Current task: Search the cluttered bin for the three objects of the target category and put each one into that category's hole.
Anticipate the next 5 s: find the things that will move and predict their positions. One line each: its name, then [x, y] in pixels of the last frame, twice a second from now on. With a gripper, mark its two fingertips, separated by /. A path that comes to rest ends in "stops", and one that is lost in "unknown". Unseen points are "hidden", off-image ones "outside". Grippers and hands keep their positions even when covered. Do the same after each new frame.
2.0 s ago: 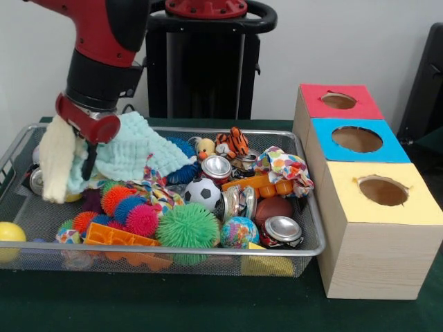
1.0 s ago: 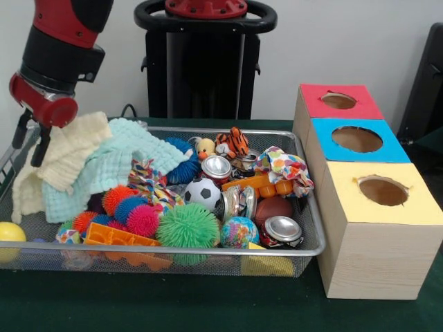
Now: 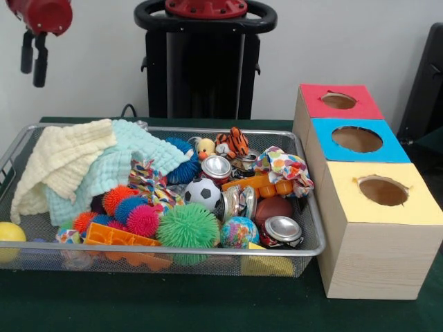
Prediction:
cream cloth: [61, 163] [61, 163] [61, 163] [61, 163] [61, 163] [61, 163] [61, 163] [61, 163] [53, 165] [36, 171] [27, 174]
light blue cloth: [109, 164] [109, 164] [109, 164] [109, 164] [109, 164] [109, 164] [109, 164] [109, 164] [100, 168] [81, 173] [71, 178]
crushed soda can: [216, 170] [216, 170] [216, 170] [216, 170] [216, 170] [215, 171] [212, 173] [200, 177] [165, 180] hidden hidden
small soccer ball: [202, 195] [202, 195] [202, 195] [202, 195] [202, 195] [202, 195] [203, 196] [207, 206] [203, 190] [205, 180] [206, 178]
gripper: [29, 82]/[18, 71] [105, 93]/[90, 83] [157, 106]/[139, 97] [196, 131]/[177, 123] [207, 146]/[189, 139] [209, 150]/[192, 142] [207, 162]/[191, 154] [193, 166]/[177, 157] [154, 172]/[140, 162] [117, 174]/[103, 162] [95, 186]/[81, 173]

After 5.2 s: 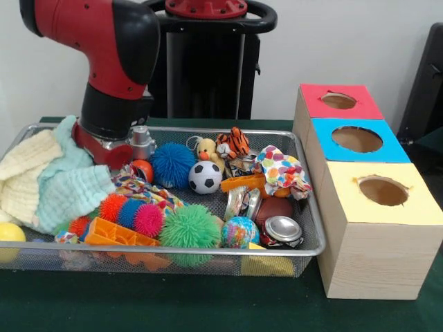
crushed clear plastic bottle: hidden hidden hidden [202, 198] [212, 199] [221, 195] [229, 189] [230, 188] [227, 191] stops
cream cloth: [25, 175] [28, 179] [37, 181] [42, 181] stops
light blue cloth: [69, 180] [71, 185] [82, 184] stops
crushed soda can: hidden [141, 184] [151, 183] [169, 181] [192, 176] [210, 173] [214, 172] [211, 171] [209, 177] [206, 185] [206, 185]
small soccer ball: [206, 178] [206, 178] [206, 178] [209, 175] [218, 173] [231, 169] [238, 167] [238, 168] [236, 170] stops
gripper: [93, 196]/[79, 183] [94, 212]/[81, 199] [114, 207]/[102, 196] [143, 198]/[132, 188] [177, 197]/[164, 188] [200, 195]/[187, 186] [216, 191]/[202, 182] [222, 186]/[208, 177] [236, 151]/[219, 142] [230, 128]/[213, 119] [201, 128]/[185, 119]

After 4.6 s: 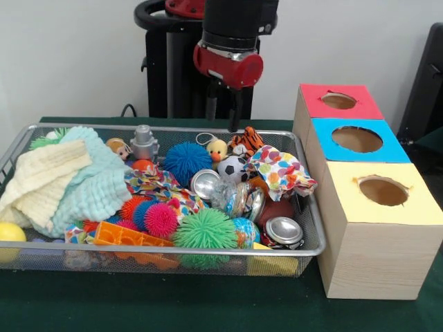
gripper: [225, 127]/[208, 118] [195, 131]/[178, 121] [166, 146]/[146, 136] [165, 149]/[142, 141] [191, 147]/[163, 143] [236, 141]/[206, 141] [241, 147]/[211, 147] [237, 160]/[209, 160] [242, 167]/[214, 167] [250, 178]/[224, 180] [249, 190]/[224, 192]

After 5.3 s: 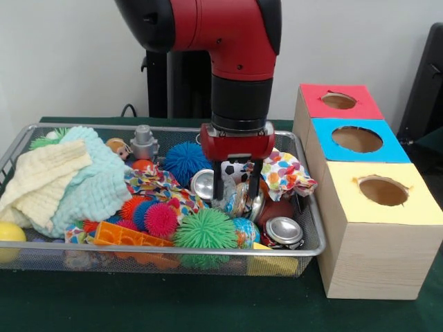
crushed clear plastic bottle: [226, 196] [228, 194] [216, 195] [214, 200] [218, 197] [223, 196] [224, 197] [224, 197] [223, 196] [218, 195] [215, 190]
gripper: [245, 197]/[221, 199] [242, 202]/[218, 204] [227, 203]/[202, 205] [216, 190]/[190, 191] [217, 184]/[192, 185] [240, 187]/[215, 189] [245, 190]/[221, 192] [243, 188]/[219, 191] [231, 190]/[226, 191] [225, 190]/[220, 190] [221, 180]/[217, 180]

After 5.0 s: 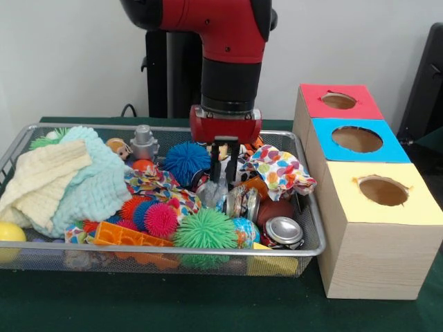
crushed clear plastic bottle: [215, 193] [211, 165] [219, 145] [240, 129] [261, 113] [314, 90] [336, 89] [315, 103] [302, 109] [300, 108] [305, 105]
gripper: [221, 180]/[217, 180] [209, 146]/[207, 146] [212, 123]/[210, 122] [239, 104]/[237, 104] [259, 85]/[257, 85] [318, 62]/[316, 61] [335, 67]/[333, 67] [312, 83]/[310, 82] [301, 87]/[299, 87] [297, 86]/[295, 85] [304, 82]/[302, 81]

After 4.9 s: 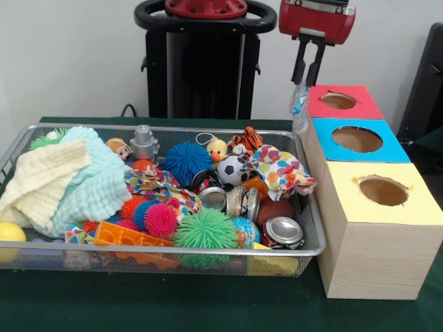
crushed clear plastic bottle: [300, 107] [316, 102] [335, 104] [343, 114] [351, 123] hidden hidden hidden hidden hidden hidden
gripper: [298, 84]/[296, 83] [315, 79]/[313, 79] [334, 77]/[333, 76] [344, 88]/[342, 88] [353, 102]/[351, 102] [365, 111]/[339, 105] [357, 111]/[331, 105] [347, 108]/[319, 101] [301, 111]/[274, 103] [271, 115]/[244, 106] [253, 119]/[225, 109]

